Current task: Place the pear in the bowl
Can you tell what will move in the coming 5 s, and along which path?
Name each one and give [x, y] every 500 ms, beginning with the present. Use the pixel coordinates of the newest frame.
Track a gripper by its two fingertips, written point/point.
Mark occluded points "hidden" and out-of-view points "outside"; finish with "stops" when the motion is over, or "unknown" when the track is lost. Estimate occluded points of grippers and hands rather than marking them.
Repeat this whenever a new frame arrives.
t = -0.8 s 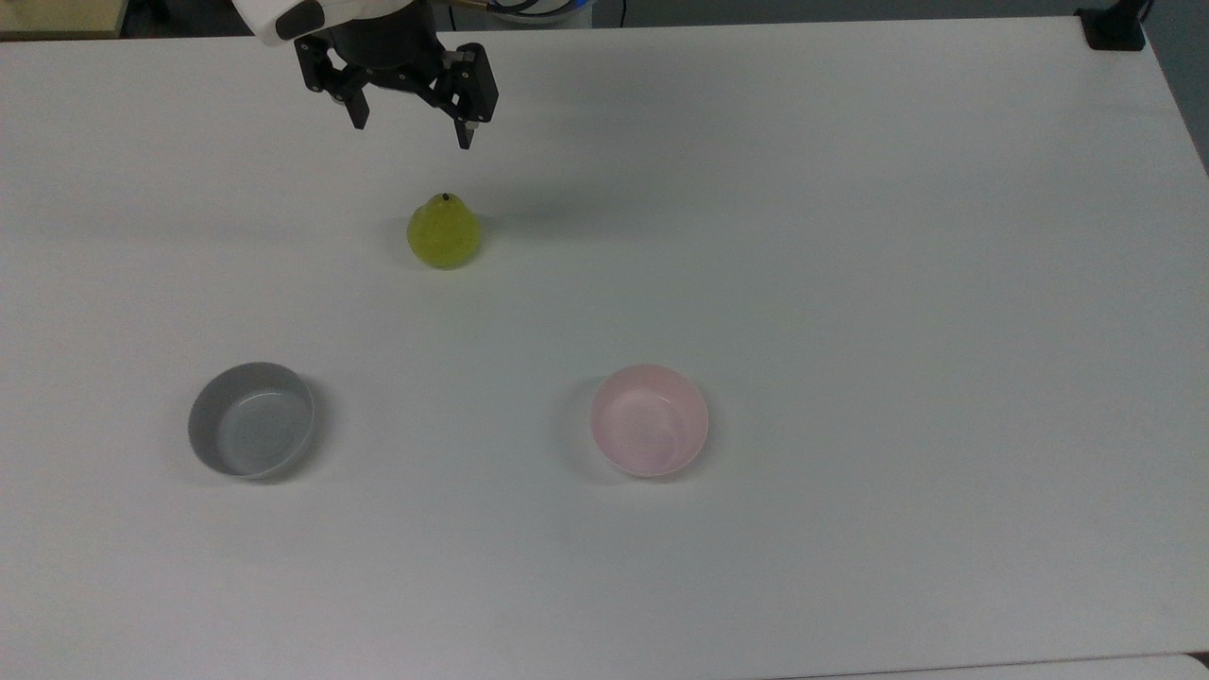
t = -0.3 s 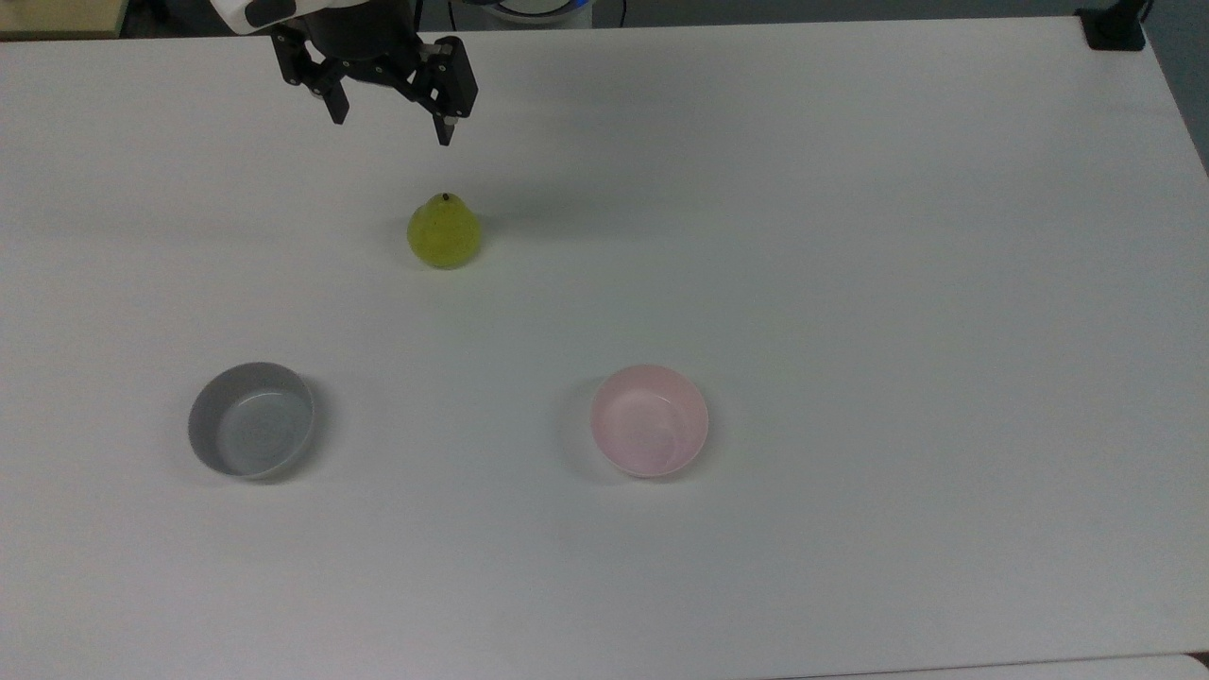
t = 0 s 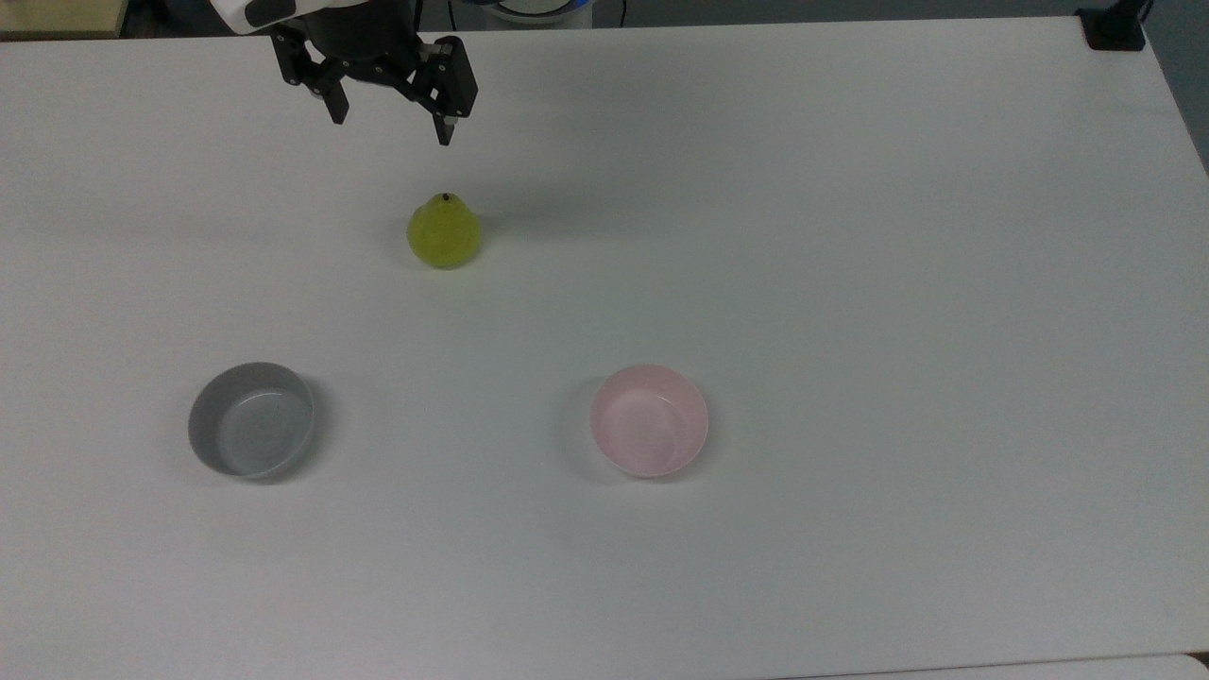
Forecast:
green pear: [444, 230] [444, 230] [444, 230] [444, 230] [444, 230] [443, 230] [440, 225] [428, 195] [470, 205] [602, 316] [638, 380]
gripper: [342, 117]/[444, 138] [346, 108]/[449, 124] [348, 94]/[453, 98] [363, 149]/[457, 145] [395, 222]/[478, 210] [397, 229]/[472, 217] [405, 233]/[470, 222] [380, 185]/[452, 176] [421, 185]/[500, 172] [572, 323]/[651, 314] [625, 402]/[699, 394]

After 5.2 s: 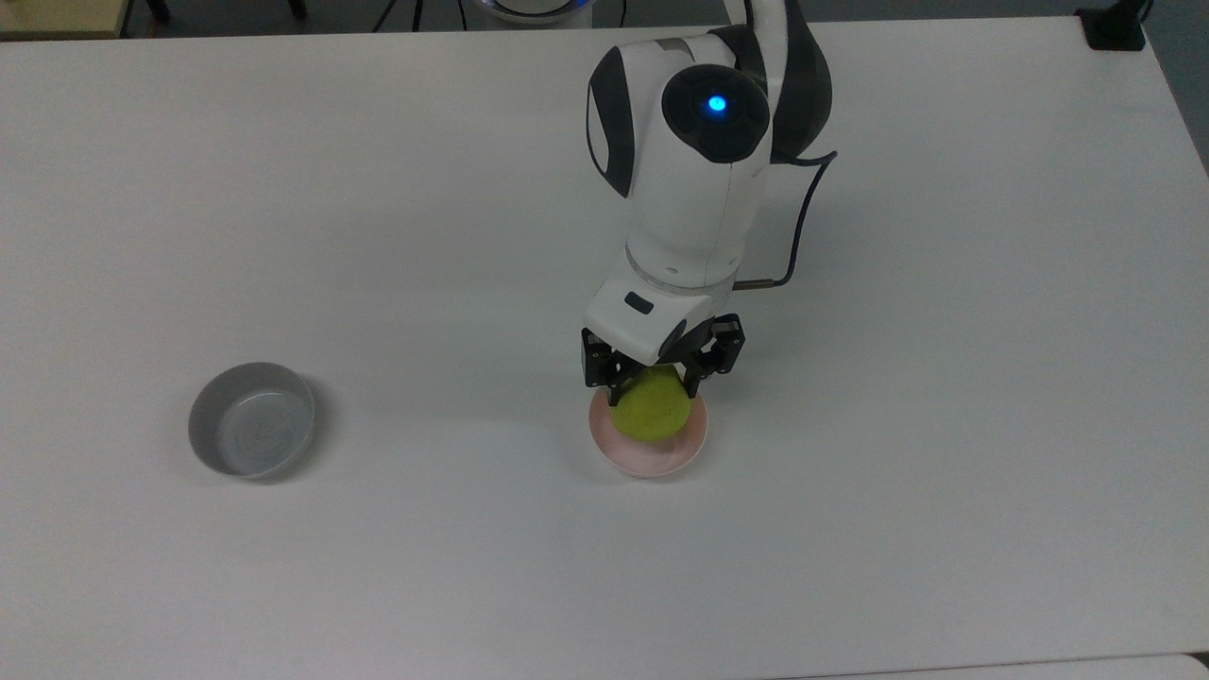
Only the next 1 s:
gripper: [626, 411]/[699, 404] [610, 415]/[700, 407] [418, 201]/[530, 216]

